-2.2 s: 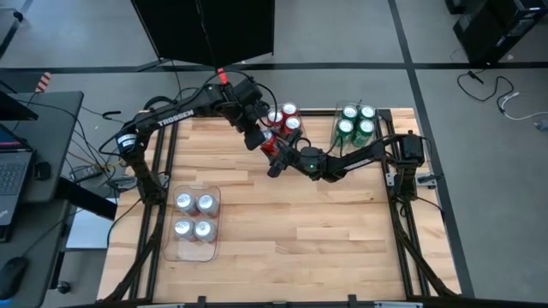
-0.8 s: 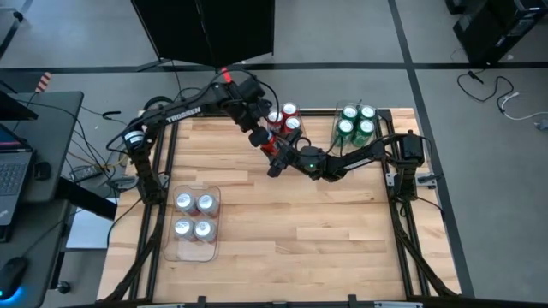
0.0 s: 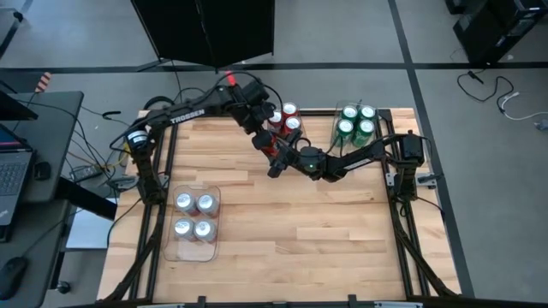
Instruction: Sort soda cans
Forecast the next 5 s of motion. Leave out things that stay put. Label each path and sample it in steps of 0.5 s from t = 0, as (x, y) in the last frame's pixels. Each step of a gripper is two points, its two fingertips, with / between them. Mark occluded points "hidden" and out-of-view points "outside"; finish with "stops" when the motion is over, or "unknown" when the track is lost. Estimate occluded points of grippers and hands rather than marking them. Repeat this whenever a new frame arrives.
red soda can: (269, 143) (270, 138) (271, 132) (273, 128) (275, 135) (275, 136) (276, 135) (278, 132) (278, 133) (277, 134) (274, 131)
robot's left gripper: (266, 133)/(272, 146) (264, 134)/(269, 145) (258, 127)/(263, 138) (262, 119)/(267, 131) (268, 124)/(270, 137) (268, 126)/(270, 139) (270, 123)/(273, 140) (275, 117)/(277, 130) (278, 120)/(279, 128) (268, 126)/(270, 134) (247, 144)/(249, 153)
robot's right gripper: (262, 146)/(270, 132) (262, 145)/(270, 131) (268, 137)/(281, 121) (293, 133)/(301, 122) (302, 135)/(302, 134) (301, 135)/(301, 135) (300, 137)/(300, 137) (310, 139)/(310, 139) (300, 161)/(300, 161) (285, 170)/(285, 170) (272, 157)/(272, 157)

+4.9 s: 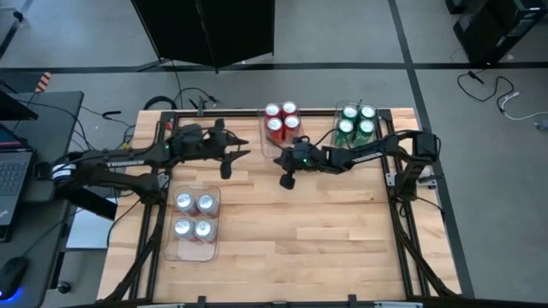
clear bin with green cans: (354, 134) (354, 134) (354, 134) (354, 134) (352, 134) (346, 134) (342, 134) (337, 134) (332, 134) (326, 134) (322, 134)
robot's left gripper: (249, 142)/(251, 151) (247, 151)/(248, 159) (248, 158)/(249, 166) (249, 163)/(249, 172) stops
robot's right gripper: (275, 159)/(275, 159) (260, 154)/(260, 154) (306, 146)/(306, 146) (364, 135)/(364, 135) (378, 136)/(378, 136) (367, 133)/(367, 133) (354, 126)/(354, 126) (353, 125)/(353, 125) (365, 127)/(365, 127) (347, 127)/(347, 127) (339, 125)/(339, 125)

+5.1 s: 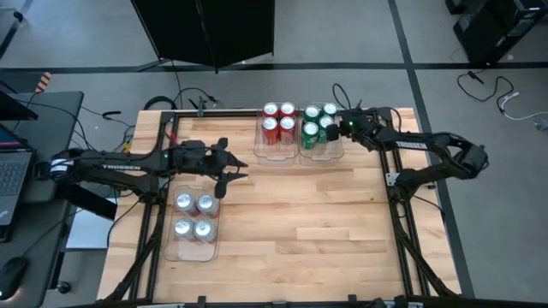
clear bin with silver cans: (193, 223) (193, 223) (193, 223) (200, 215) (216, 197) (220, 188) (220, 188) (220, 188) (221, 187) (225, 168) (231, 152)
robot's left gripper: (248, 166)/(248, 174) (225, 183)/(225, 185) (216, 191)/(216, 191) (222, 183)/(222, 183) (231, 160)/(231, 160) (231, 139)/(231, 139) (231, 168)/(231, 168) (217, 228)/(217, 228) (210, 230)/(210, 230) (207, 202)/(207, 202) (212, 172)/(212, 172)
robot's right gripper: (339, 124)/(339, 124) (336, 120)/(336, 120) (329, 128)/(329, 128) (328, 130)/(328, 130) (328, 130)/(328, 130) (328, 131)/(328, 131) (329, 132)/(329, 132) stops

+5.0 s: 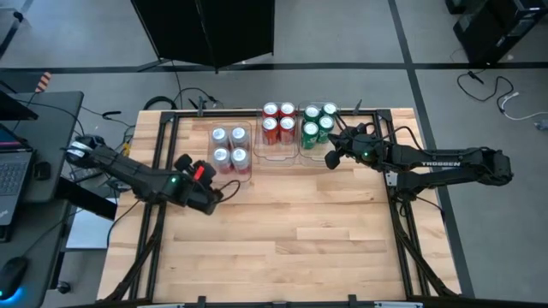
clear bin with silver cans: (231, 152) (231, 152) (231, 152) (233, 139) (235, 137) stops
robot's left gripper: (212, 172)/(212, 172) (223, 181)/(223, 181) (227, 186)/(227, 186) (230, 169)/(230, 169) (236, 161)/(236, 161) (244, 167)/(244, 167) (249, 169)/(249, 169) (248, 180)/(248, 180) (239, 175)/(239, 175) stops
robot's right gripper: (327, 136)/(327, 136) (327, 137)/(327, 137) (327, 137)/(327, 137) (327, 137)/(327, 137) (327, 138)/(327, 138) (322, 147)/(322, 147) (316, 165)/(316, 165) (332, 149)/(332, 149) (348, 148)/(349, 148) (338, 151)/(338, 151) (333, 152)/(333, 152)

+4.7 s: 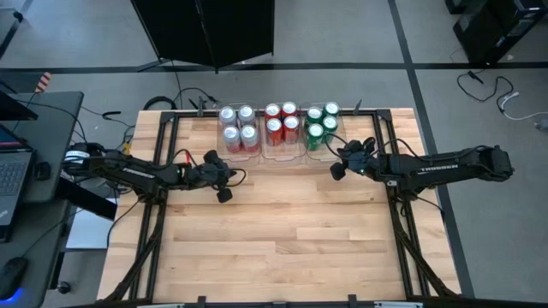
robot's left gripper: (237, 173)/(237, 173) (237, 173)/(237, 173) (235, 172)/(235, 172) (235, 172)/(235, 172) (235, 172)/(235, 172) (236, 171)/(236, 171) (237, 171)/(237, 171) (237, 167)/(237, 167) (232, 163)/(232, 163) (216, 165)/(216, 165) (212, 166)/(212, 166)
robot's right gripper: (337, 151)/(337, 151) (330, 152)/(330, 152) (329, 151)/(329, 151) (355, 151)/(355, 151) (345, 153)/(345, 153) (342, 151)/(342, 151) (325, 166)/(325, 166) (329, 175)/(329, 175) (340, 172)/(340, 172) (342, 168)/(342, 168) (342, 165)/(342, 165)

